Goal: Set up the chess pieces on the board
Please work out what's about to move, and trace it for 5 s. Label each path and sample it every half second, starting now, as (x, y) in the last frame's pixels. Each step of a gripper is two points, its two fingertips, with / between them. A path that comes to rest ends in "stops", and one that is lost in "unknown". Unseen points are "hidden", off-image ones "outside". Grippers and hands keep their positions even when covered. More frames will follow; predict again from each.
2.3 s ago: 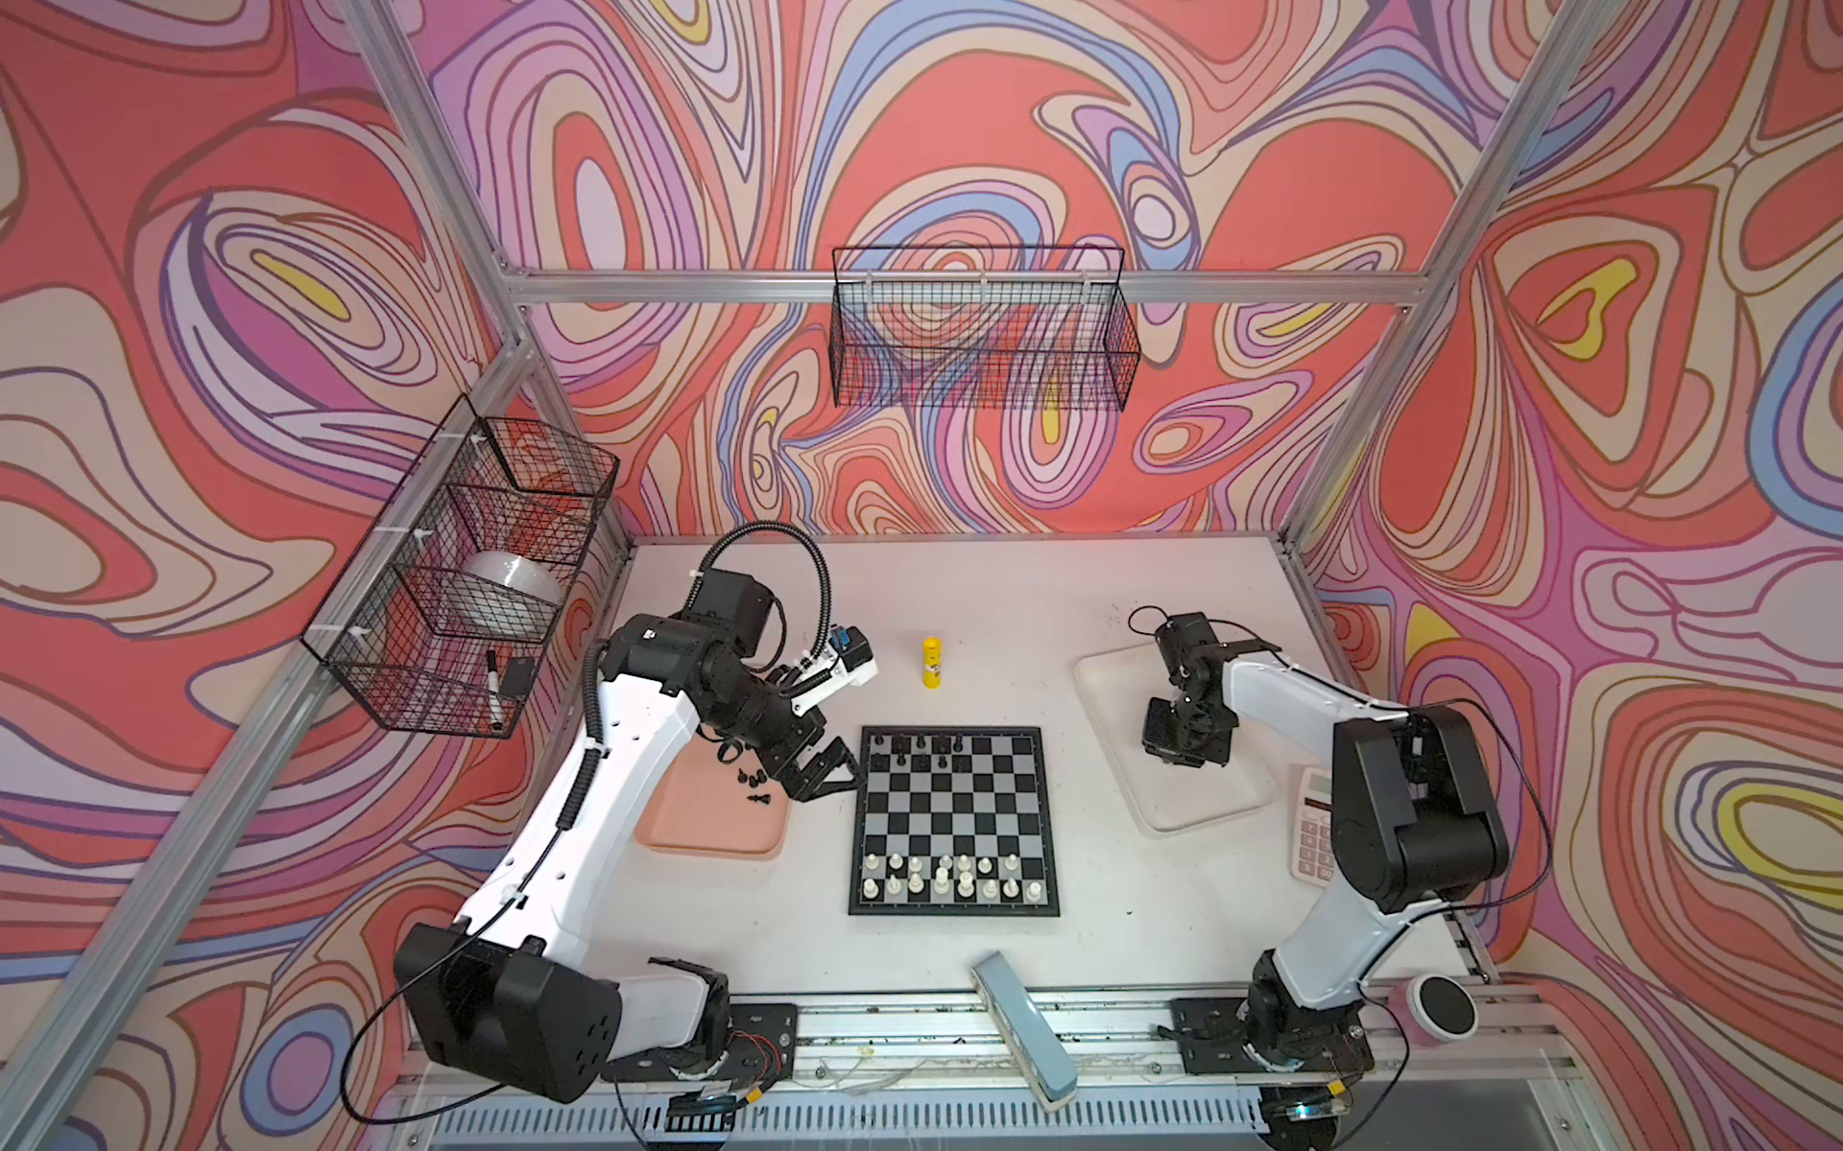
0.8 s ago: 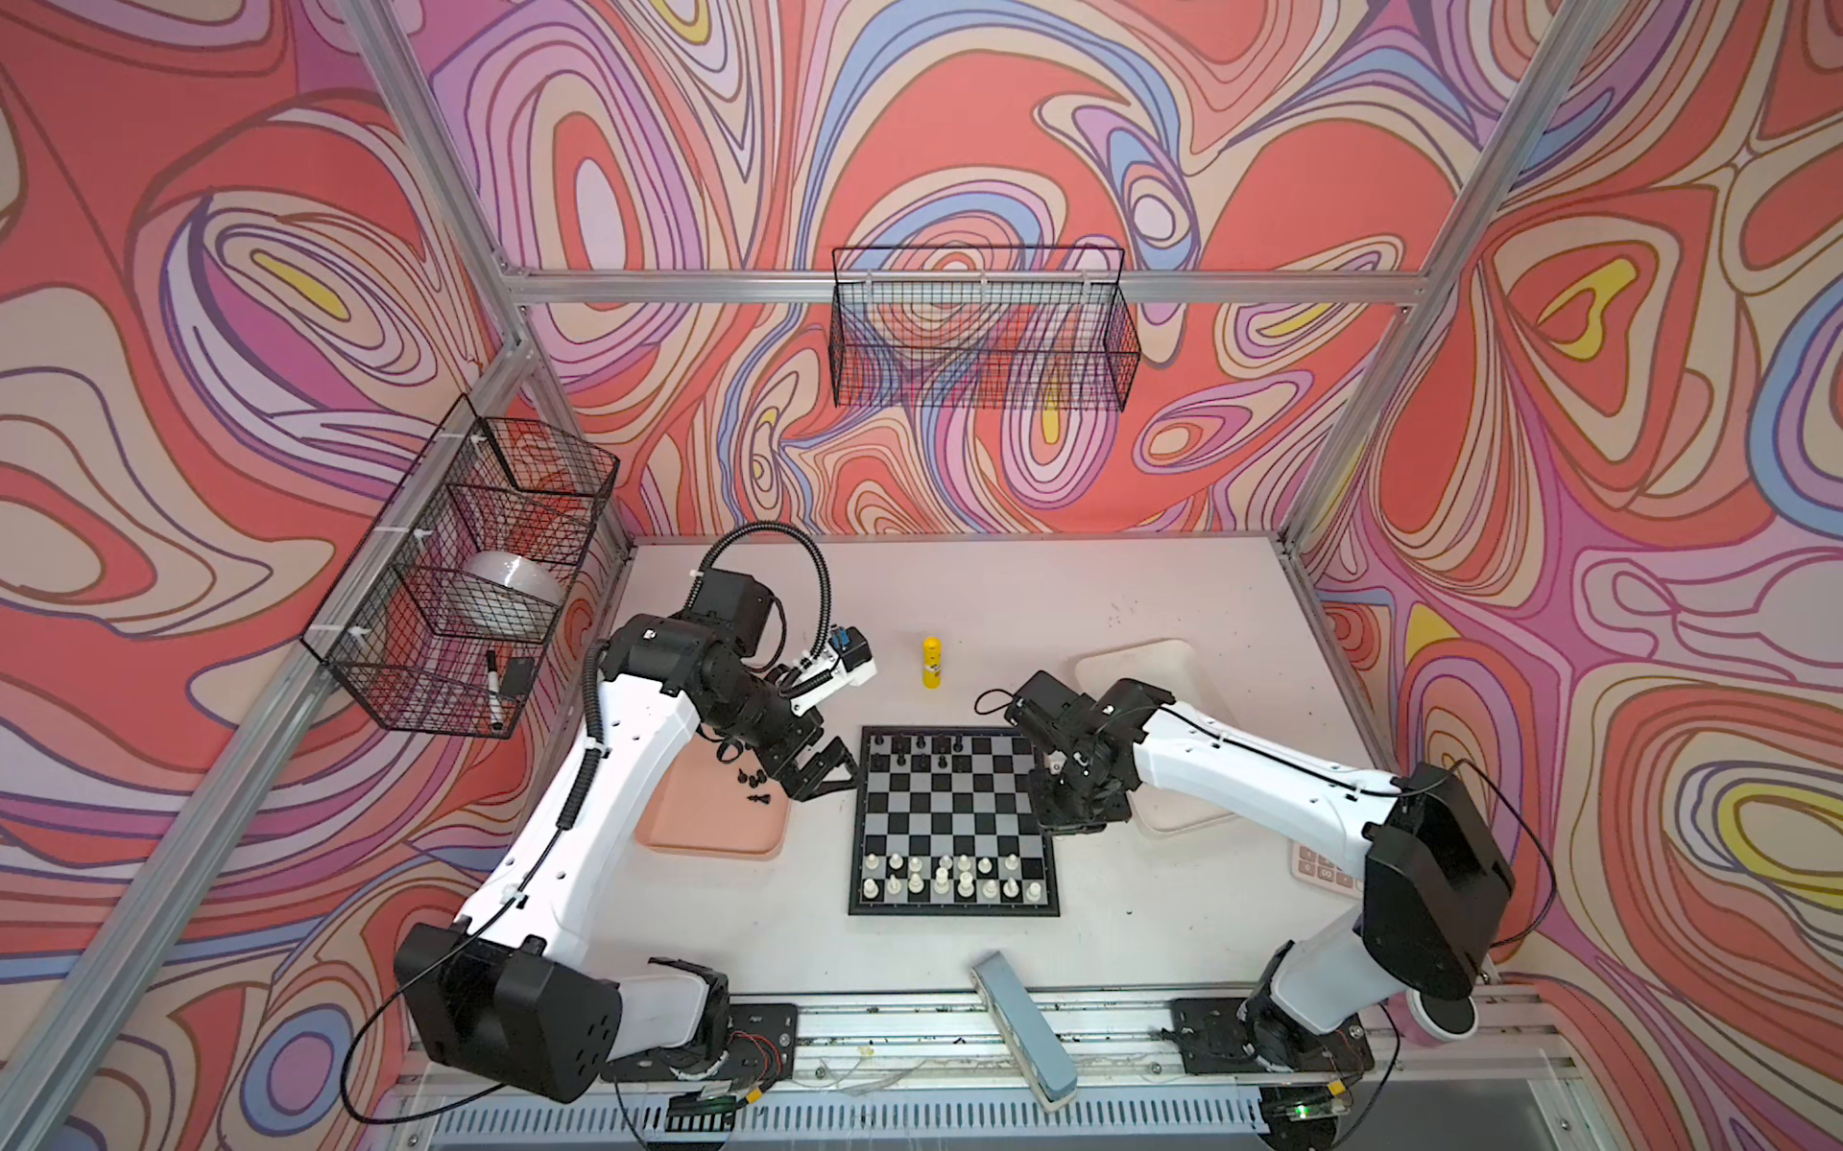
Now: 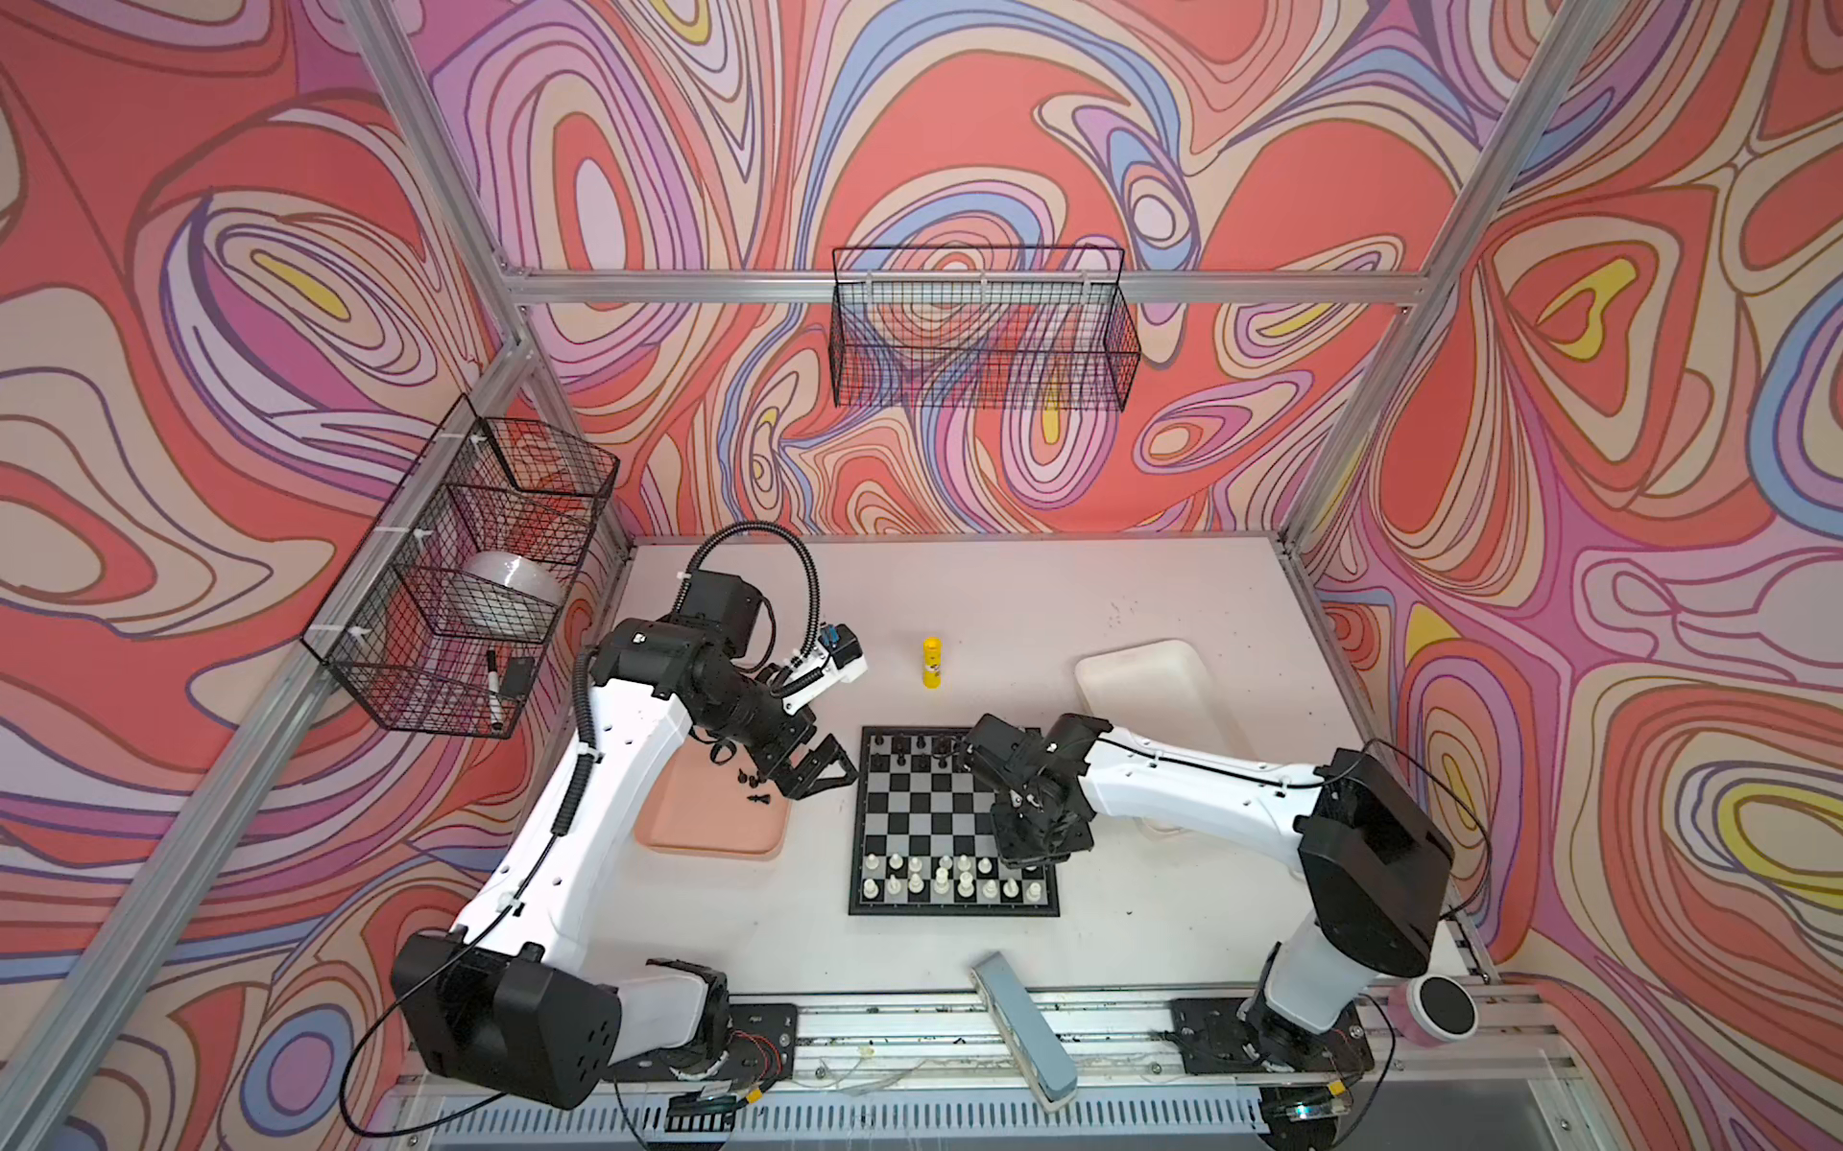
robot's left gripper: (816, 720)/(854, 773) (816, 719)/(855, 773) (816, 719)/(854, 773) (816, 719)/(854, 773) (799, 713)/(843, 761) (752, 700)/(809, 744) (739, 707)/(795, 740) (706, 710)/(763, 736) (715, 739)/(766, 761) (746, 710)/(780, 731) (763, 696)/(793, 721)
robot's right gripper: (1028, 857)/(1031, 856) (1033, 863)/(1035, 862) (1027, 863)/(1039, 861) (1017, 844)/(1032, 841) (1009, 785)/(1024, 782) (931, 681)/(946, 677) (909, 707)/(921, 703) (852, 692)/(864, 687) (854, 704)/(866, 700) (921, 704)/(934, 700) (973, 777)/(989, 772)

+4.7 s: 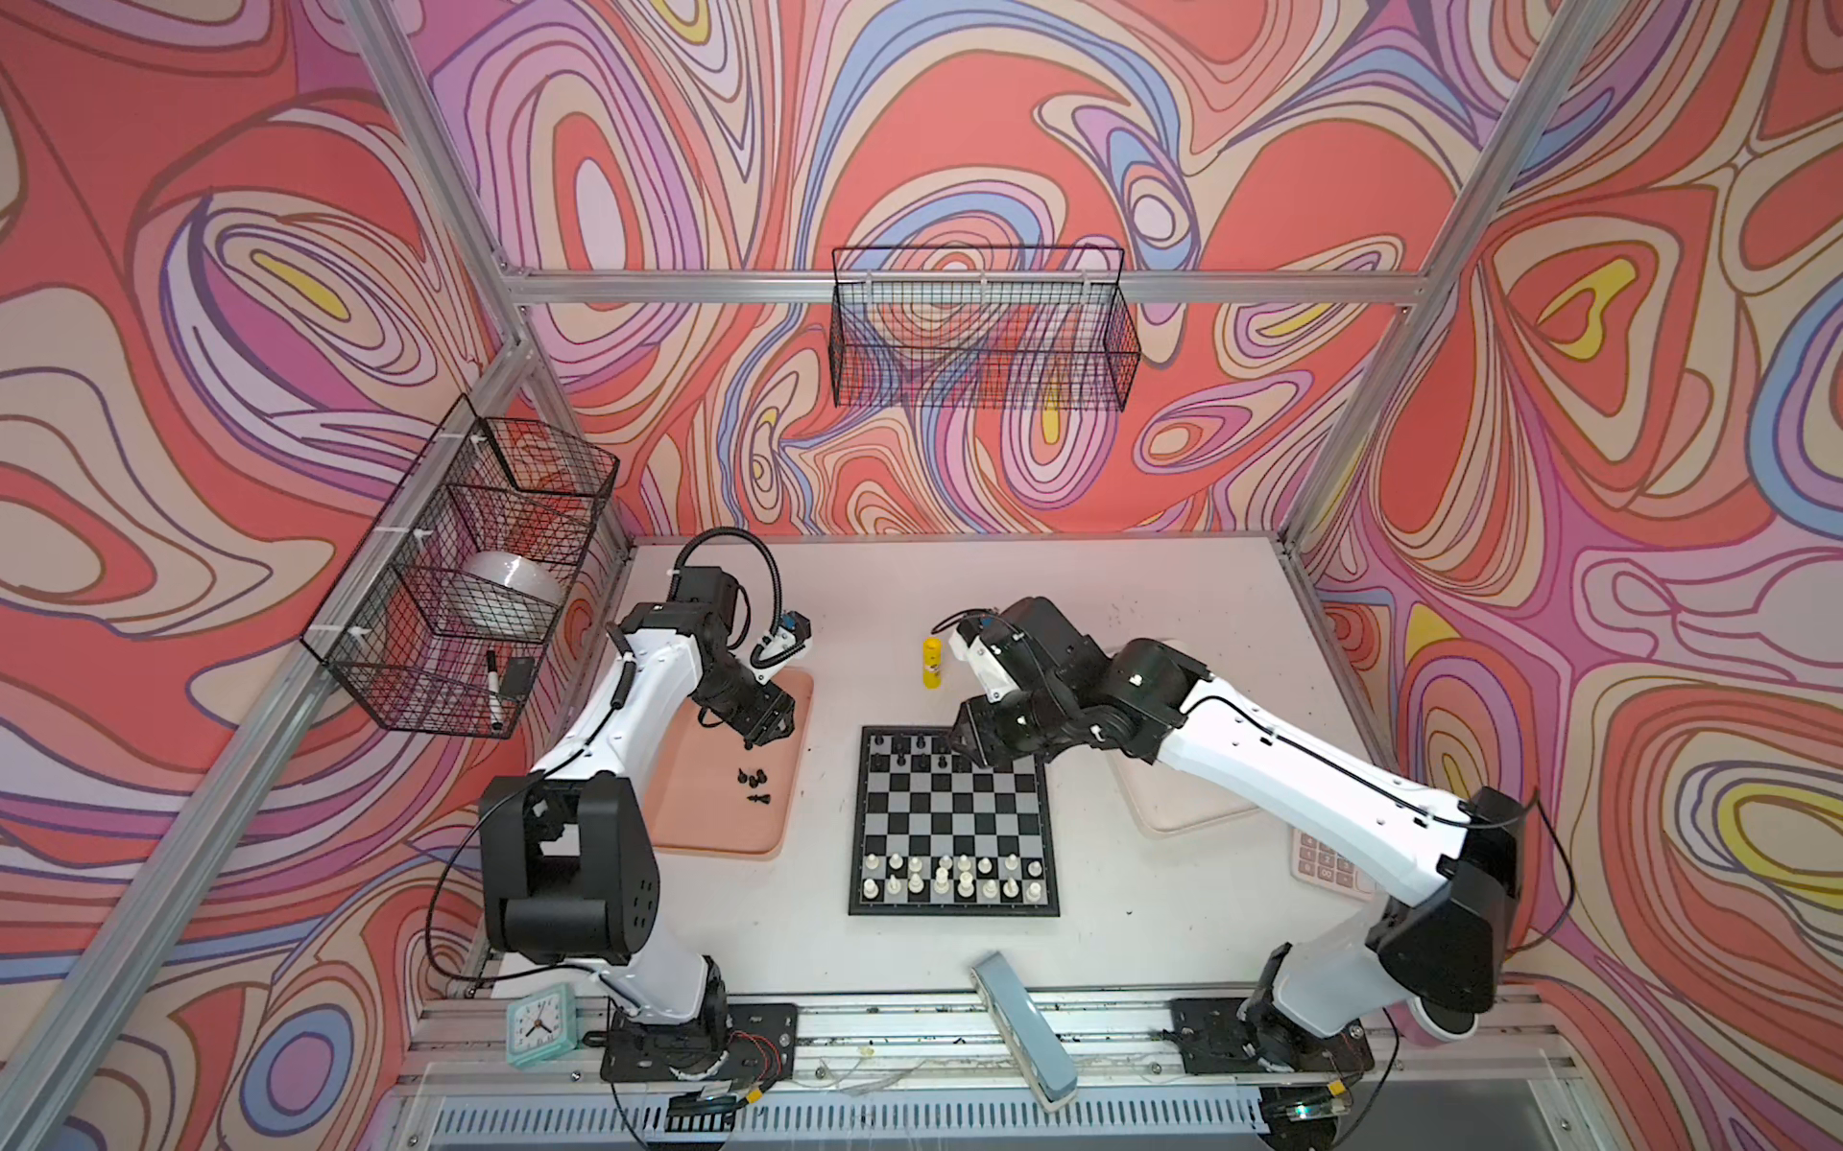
robot's left gripper: (760, 704)/(790, 727) (767, 698)/(792, 720) (769, 709)/(786, 725) (769, 713)/(783, 727) (774, 718)/(785, 729) (777, 722)/(780, 725) (774, 722)/(776, 724) (770, 701)/(772, 704) (796, 679)/(799, 682) (898, 662)/(901, 666) (972, 714)/(974, 718)
robot's right gripper: (950, 742)/(967, 737) (973, 779)/(990, 775) (976, 785)/(992, 781) (979, 788)/(996, 784) (980, 790)/(996, 785) (982, 794)/(998, 789) (981, 795)/(997, 790) (981, 794)/(997, 789) (985, 796)/(1001, 791) (1066, 771)/(1083, 771) (1108, 779)/(1126, 780)

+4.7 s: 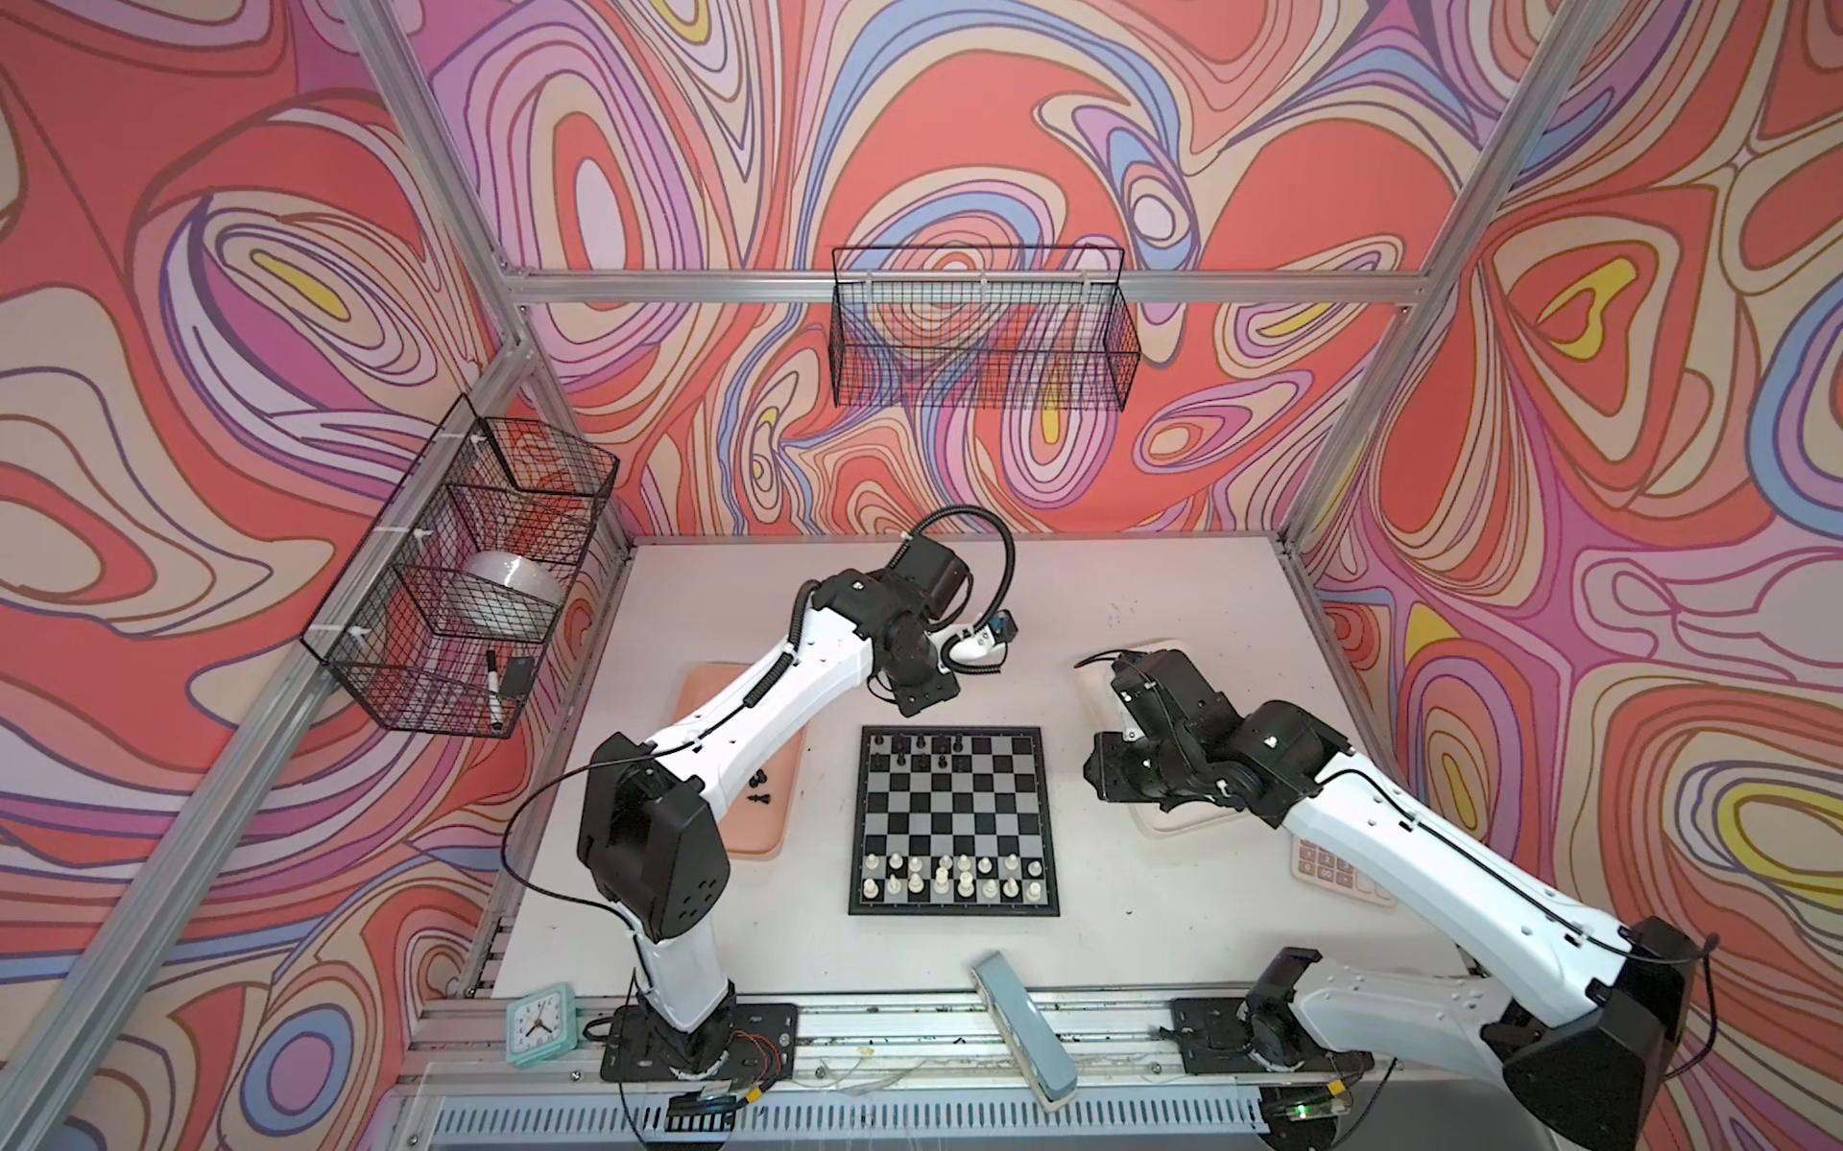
robot's left gripper: (938, 676)/(939, 682) (985, 732)/(986, 737) (988, 753)/(989, 757) (986, 758)/(987, 762) (989, 754)/(991, 759) (986, 746)/(992, 765) (984, 730)/(991, 753) (882, 666)/(896, 688) (750, 753)/(765, 765) (722, 756)/(738, 762) (725, 763)/(738, 765)
robot's right gripper: (1086, 771)/(1104, 772) (1118, 784)/(1137, 786) (1124, 794)/(1144, 796) (1125, 801)/(1145, 803) (1123, 804)/(1142, 805) (1120, 803)/(1139, 804) (1118, 802)/(1138, 803) (1086, 792)/(1103, 791) (1064, 787)/(1081, 786) stops

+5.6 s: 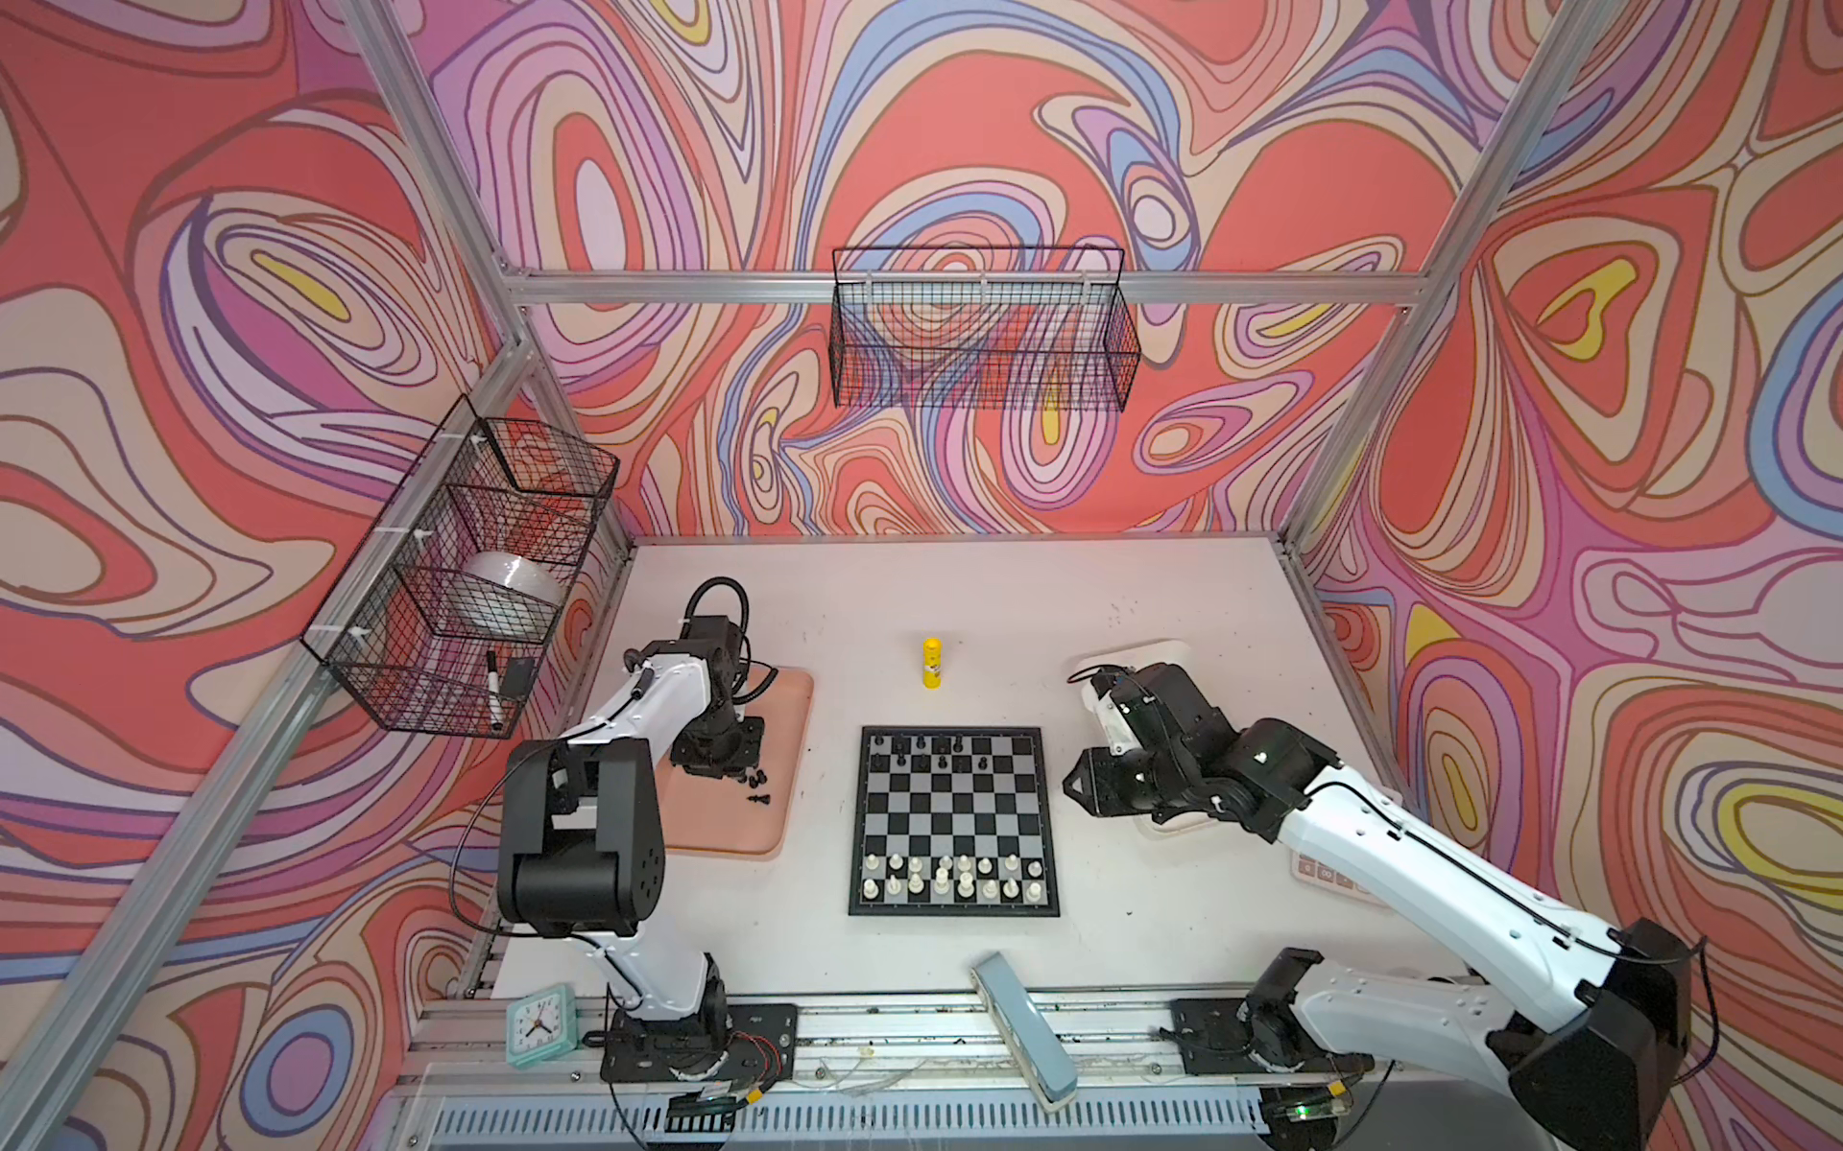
robot's left gripper: (725, 771)/(740, 771) (728, 761)/(745, 761) (731, 755)/(749, 754) (746, 722)/(762, 731) (741, 736)/(751, 754) (741, 758)/(745, 775) (736, 751)/(740, 769) (736, 755)/(740, 772) stops

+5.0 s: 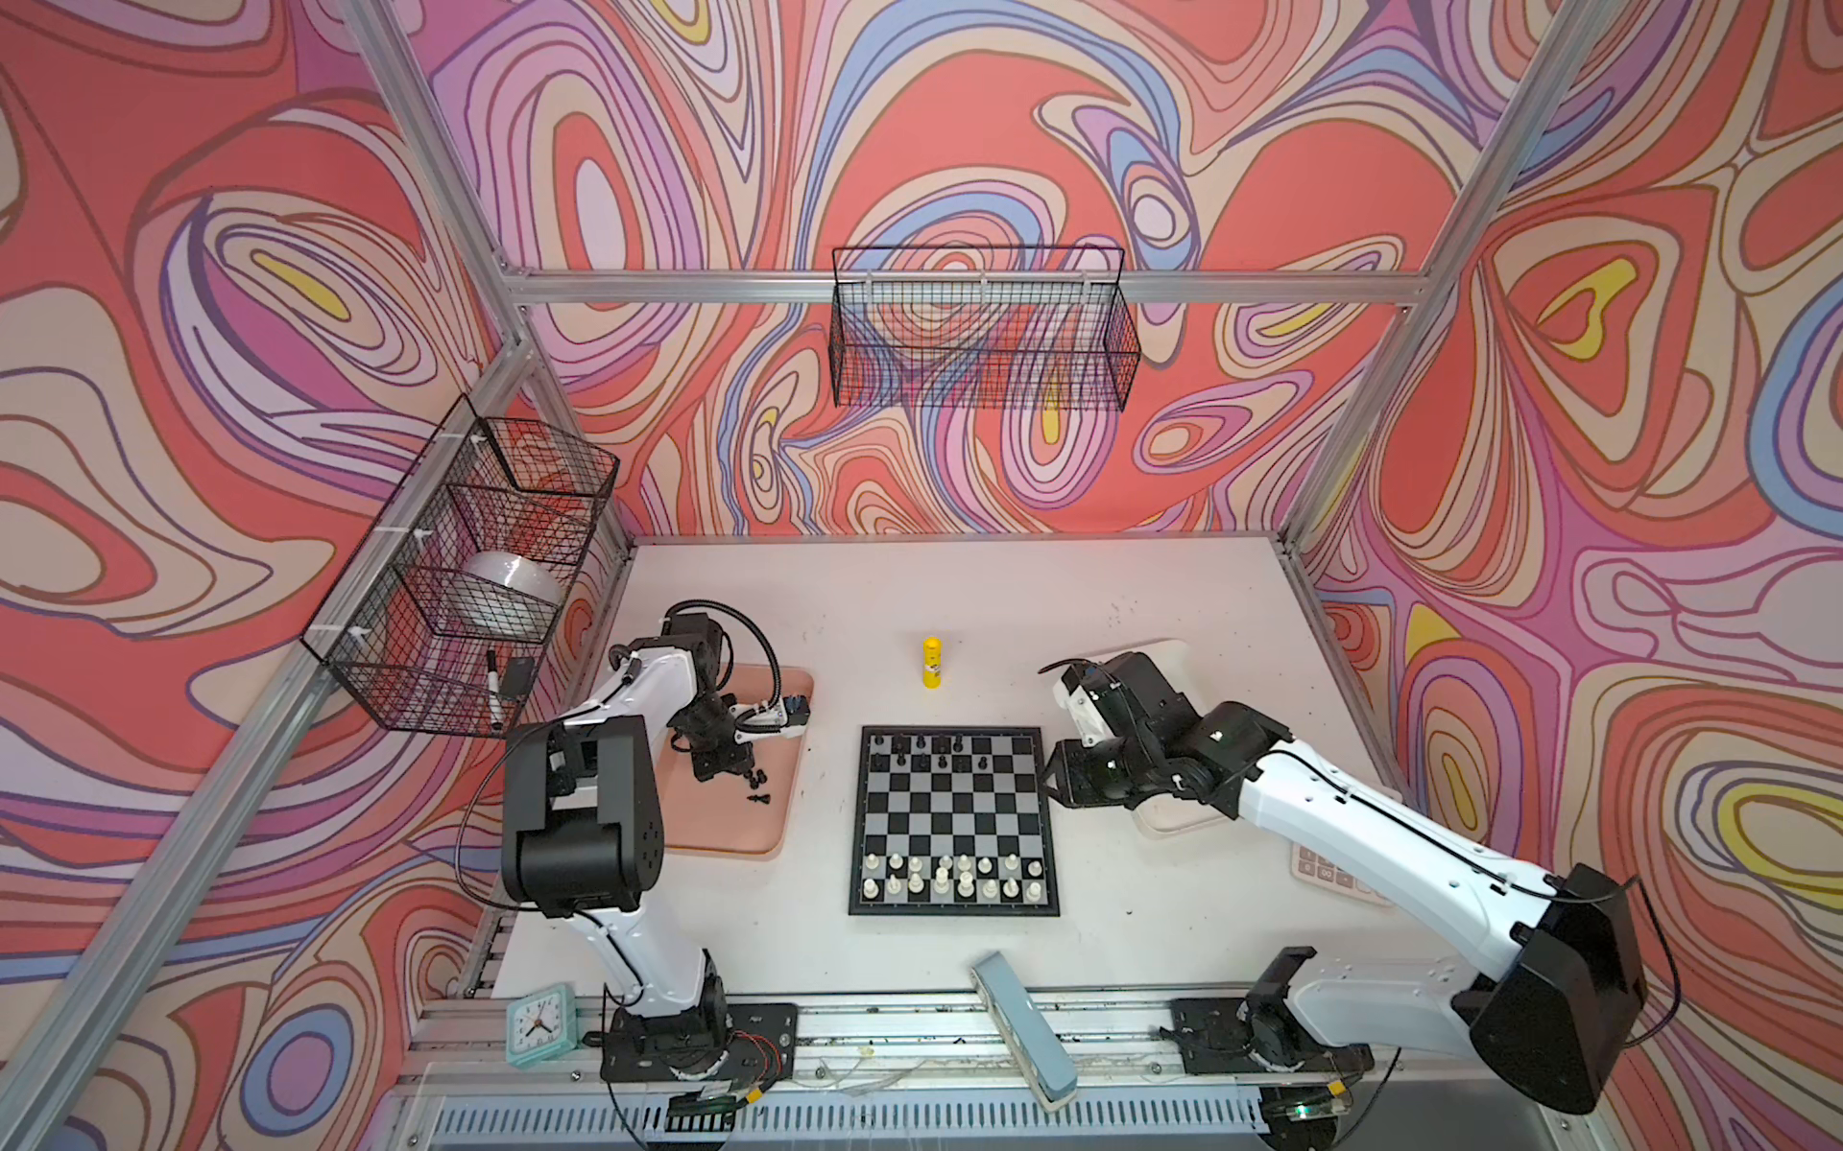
black pawn: (743, 774) (740, 761) hidden hidden hidden hidden hidden (1002, 742) stops
robot's left gripper: (743, 765)/(743, 766) (736, 755)/(736, 756) (751, 716)/(751, 716) (882, 678)/(882, 678) (971, 702)/(971, 702) (1001, 712)/(1001, 712) (1004, 728)/(1004, 728) (1004, 730)/(1004, 730) stops
robot's right gripper: (1039, 784)/(1055, 784) (1037, 783)/(1052, 782) (1033, 782)/(1049, 781) (1050, 787)/(1067, 786) (1068, 794)/(1084, 794) (1079, 802)/(1095, 802) stops

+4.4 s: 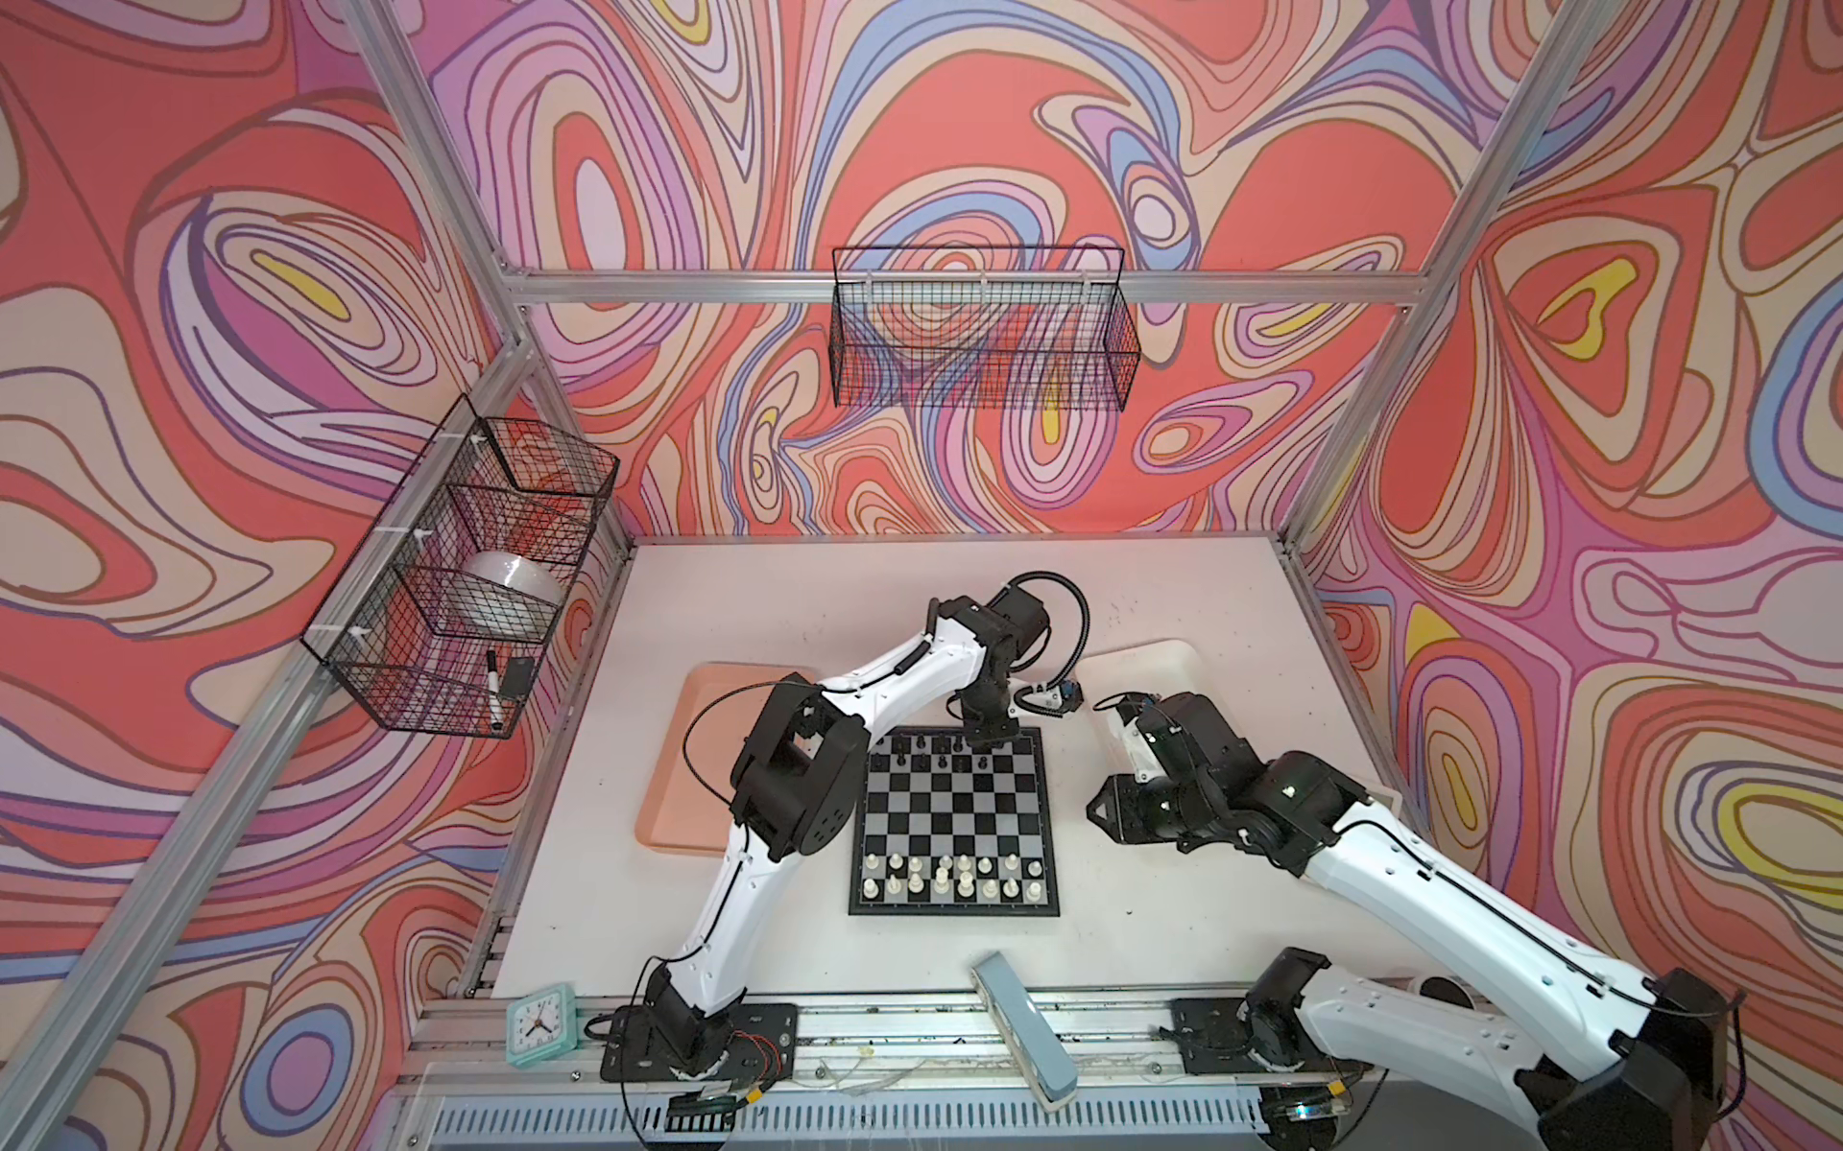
robot's left gripper: (1002, 729)/(1004, 740) (1002, 723)/(1004, 744) (1008, 695)/(1014, 723) (878, 645)/(893, 669) (743, 731)/(763, 742) (724, 723)/(742, 730) (737, 731)/(751, 736) (742, 734)/(751, 737) (745, 731)/(747, 732) (744, 727)/(746, 727) (782, 689)/(783, 689)
robot's right gripper: (1089, 812)/(1106, 811) (1090, 811)/(1106, 811) (1085, 790)/(1101, 790) (1054, 788)/(1069, 785) (1039, 787)/(1054, 785) (1041, 788)/(1055, 786) stops

